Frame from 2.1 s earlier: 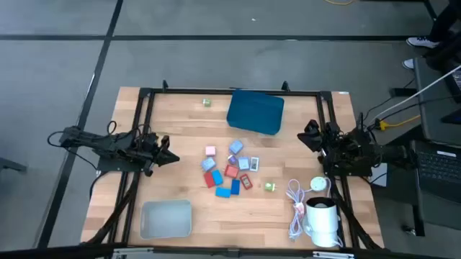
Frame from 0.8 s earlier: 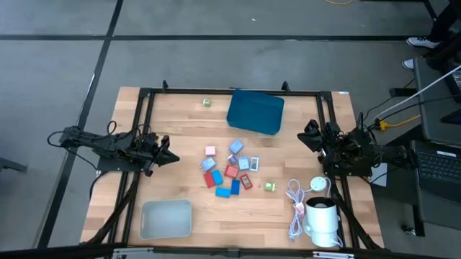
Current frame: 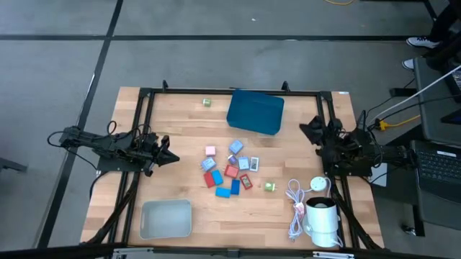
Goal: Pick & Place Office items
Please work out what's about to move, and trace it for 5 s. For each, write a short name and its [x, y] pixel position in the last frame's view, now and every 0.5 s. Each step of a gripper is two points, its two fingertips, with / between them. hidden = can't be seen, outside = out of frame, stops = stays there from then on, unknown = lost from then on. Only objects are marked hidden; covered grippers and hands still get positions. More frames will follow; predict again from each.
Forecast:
robot's left gripper: [180, 160]/[180, 160] [180, 159]/[180, 159] [175, 134]/[175, 134] [169, 138]/[169, 138] [170, 135]/[170, 135] [167, 116]/[167, 116] [192, 106]/[195, 111] [208, 91]/[210, 103] [217, 103]/[220, 113] [216, 109]/[218, 120] [205, 85]/[207, 97]
robot's right gripper: [300, 126]/[300, 124] [304, 115]/[304, 115] [310, 109]/[309, 109] [310, 108]/[308, 108] [298, 117]/[297, 117] [312, 106]/[311, 106] [297, 78]/[298, 76] [286, 86]/[295, 79] [283, 90]/[291, 82] [281, 92]/[288, 84] [279, 94]/[285, 85]

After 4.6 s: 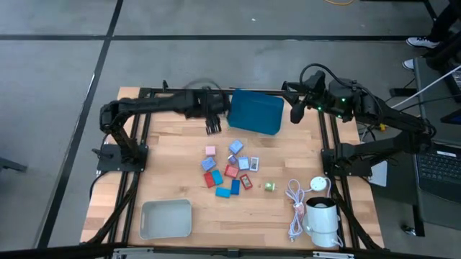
robot's left gripper: [213, 104]/[216, 115] [206, 85]/[206, 97] [207, 94]/[206, 105] [208, 96]/[208, 106] [208, 96]/[208, 106] [206, 99]/[207, 109] [207, 100]/[206, 108] [211, 99]/[212, 108] [207, 97]/[208, 106] [207, 95]/[208, 103] [206, 99]/[206, 105]
robot's right gripper: [280, 93]/[287, 85] [280, 91]/[286, 83] [283, 81]/[290, 75] stops

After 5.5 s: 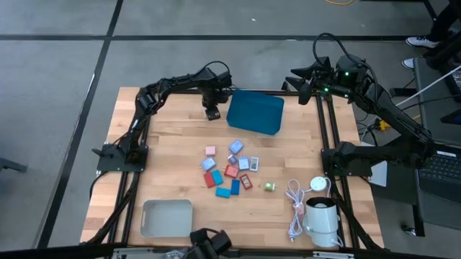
small green plug adapter: hidden [209, 114] hidden hidden hidden hidden hidden [261, 124] stops
robot's left gripper: [211, 113]/[212, 117] [215, 105]/[215, 109] [208, 111]/[207, 120] [210, 114]/[210, 121] [213, 116]/[214, 120] [250, 91]/[252, 95] [253, 108]/[256, 115] [228, 101]/[230, 114] [226, 129]/[233, 141] [229, 150]/[237, 162] [223, 150]/[233, 158]
robot's right gripper: [286, 78]/[291, 71] [286, 78]/[291, 71] [285, 81]/[289, 74] [285, 82]/[289, 74] [285, 80]/[290, 73] [285, 77]/[290, 69] [285, 77]/[290, 70] [284, 80]/[288, 71] [284, 81]/[287, 72] [283, 89]/[286, 80] [284, 93]/[286, 84]

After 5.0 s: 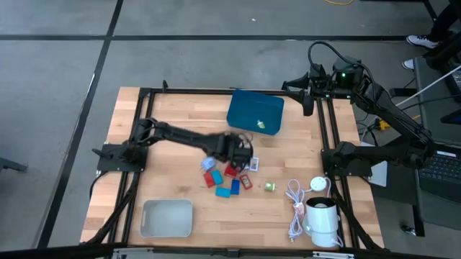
pink wall charger: hidden [210, 151] [210, 151] hidden hidden hidden hidden [201, 143] [198, 144] [194, 145] [192, 145]
light blue wall charger: [208, 163] [208, 164] [208, 164] [208, 163] [210, 159] [207, 155] stops
robot's left gripper: [223, 150]/[233, 158] [222, 140]/[232, 148] [214, 144]/[223, 155] [206, 150]/[209, 163] [210, 146]/[213, 159] [205, 141]/[208, 153] [202, 134]/[207, 146] [204, 136]/[210, 147] [196, 136]/[203, 146] [194, 136]/[203, 144] [192, 136]/[203, 143]

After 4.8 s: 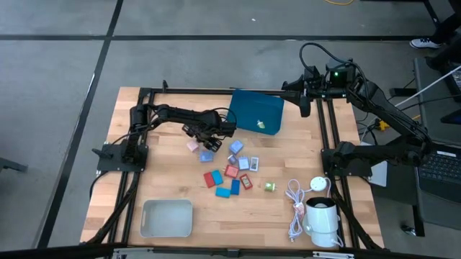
pink wall charger: [192, 145] [192, 145] [192, 145] hidden hidden hidden hidden [210, 132] [229, 118] [249, 107] [251, 114]
robot's left gripper: [193, 137]/[203, 144] [187, 138]/[196, 146] [199, 139]/[199, 152] [191, 144]/[185, 155] [195, 138]/[187, 148] [197, 139]/[189, 148] [196, 143]/[192, 150] [207, 133]/[207, 140] [237, 93]/[241, 98] [248, 107]/[251, 112] [251, 89]/[256, 99]
robot's right gripper: [280, 97]/[282, 88] [280, 97]/[282, 88] [280, 97]/[282, 88] [279, 88]/[282, 80] [279, 82]/[283, 75] [279, 82]/[282, 75] [279, 82]/[282, 75] [280, 75]/[283, 67] [281, 69]/[285, 62] [283, 64]/[288, 57] [286, 58]/[292, 52]

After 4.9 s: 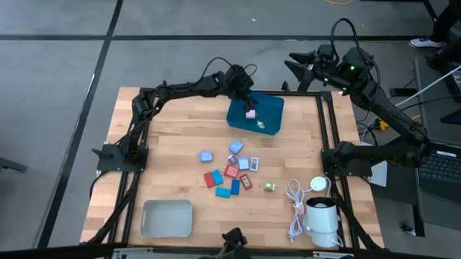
robot's left gripper: [252, 91]/[258, 101] [224, 113]/[225, 125] [220, 142]/[223, 155] [215, 152]/[219, 165] [208, 152]/[211, 165] [202, 149]/[204, 162] [202, 155]/[204, 167] [207, 150]/[208, 162] [206, 149]/[206, 162] [203, 155]/[204, 165] [221, 143]/[225, 150]
robot's right gripper: [285, 61]/[290, 54] [285, 62]/[289, 54] [283, 68]/[286, 59] [281, 74]/[283, 65] [280, 75]/[283, 66] [280, 75]/[283, 66] [280, 75]/[283, 66] [276, 75]/[279, 67] [276, 75]/[278, 67] [276, 75]/[278, 67] [277, 70]/[279, 61]

